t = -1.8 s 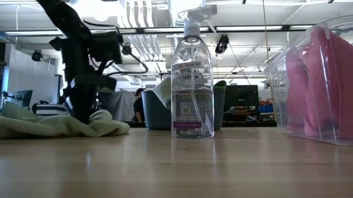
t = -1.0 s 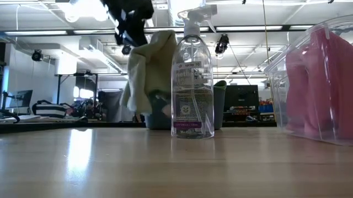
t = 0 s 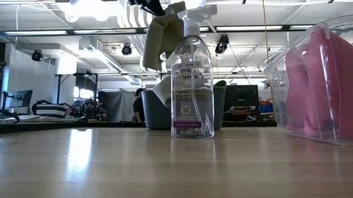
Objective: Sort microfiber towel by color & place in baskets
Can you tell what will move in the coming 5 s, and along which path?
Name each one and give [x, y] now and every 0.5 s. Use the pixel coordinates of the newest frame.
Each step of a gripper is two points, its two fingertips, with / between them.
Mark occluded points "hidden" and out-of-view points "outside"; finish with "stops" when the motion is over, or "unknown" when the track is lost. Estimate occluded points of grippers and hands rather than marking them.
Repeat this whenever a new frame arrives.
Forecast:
green microfiber towel: [164, 37] [163, 90] [168, 111] [168, 114] [168, 114] [169, 115] [170, 114] [170, 114] [170, 113] [171, 103] [172, 89]
robot's left gripper: [163, 17]/[163, 17] [164, 17]/[166, 17] [151, 34]/[152, 34] [143, 78]/[144, 76] [145, 90]/[146, 87] [151, 114]/[153, 111] [158, 117]/[160, 115] [152, 121]/[152, 121] [149, 115]/[149, 115] [169, 65]/[169, 65] [167, 18]/[167, 18]
robot's right gripper: outside outside [221, 0]/[222, 1] [222, 7]/[223, 9] [222, 8]/[223, 9] [223, 11]/[224, 12] stops

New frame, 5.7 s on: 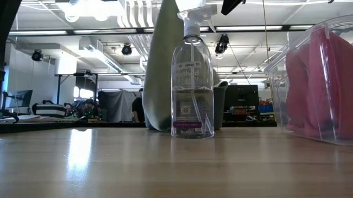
green microfiber towel: [173, 68] [169, 49] [167, 35] [170, 32] [176, 31] [182, 30] [183, 40] [181, 53] [180, 66] [181, 76] [180, 78]
robot's left gripper: outside outside outside outside outside outside outside outside [175, 3]/[175, 3] [180, 39]/[180, 39] [183, 41]/[183, 41]

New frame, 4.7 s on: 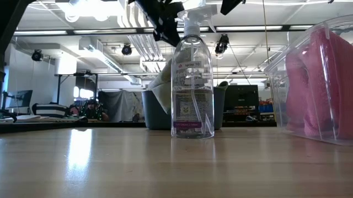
robot's left gripper: [180, 47]/[180, 47] [183, 37]/[184, 36] [172, 44]/[174, 43] [133, 52]/[133, 49] [133, 7]/[133, 1] [98, 12]/[99, 7] [65, 38]/[63, 30] outside outside outside outside
robot's right gripper: [223, 13]/[224, 14] [222, 13]/[224, 14] [223, 13]/[224, 14] [226, 24]/[227, 25] [226, 26]/[227, 26] [225, 17]/[226, 19] outside outside outside outside outside

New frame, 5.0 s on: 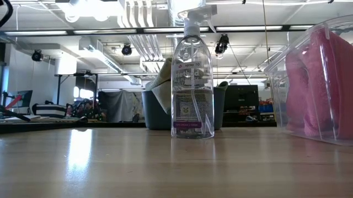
pink microfiber towel: hidden hidden hidden hidden [27, 46] [86, 33] [146, 21] [181, 14] [179, 15] [178, 15] [182, 12]
robot's left gripper: outside outside outside outside [54, 24]/[53, 24] outside outside outside outside outside outside

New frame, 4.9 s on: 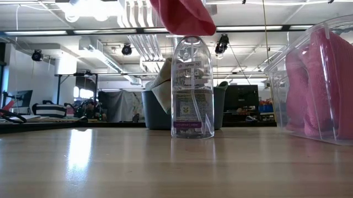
pink microfiber towel: [183, 13] [182, 10] hidden [157, 1] [162, 1] [165, 3] [194, 6] [230, 9] [246, 8] [268, 18] [287, 31]
robot's right gripper: outside outside outside outside outside outside outside outside outside outside [288, 14]/[288, 14]

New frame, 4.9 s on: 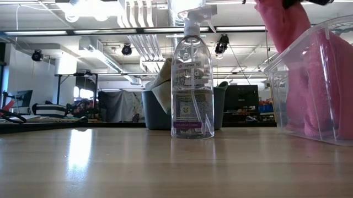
pink microfiber towel: [286, 28] [292, 45] [294, 47] [296, 48] [298, 44] stops
robot's right gripper: [282, 6]/[282, 6] [308, 40]/[308, 40] [324, 50]/[324, 50] [320, 42]/[322, 50] outside/[335, 12] outside outside outside outside outside outside

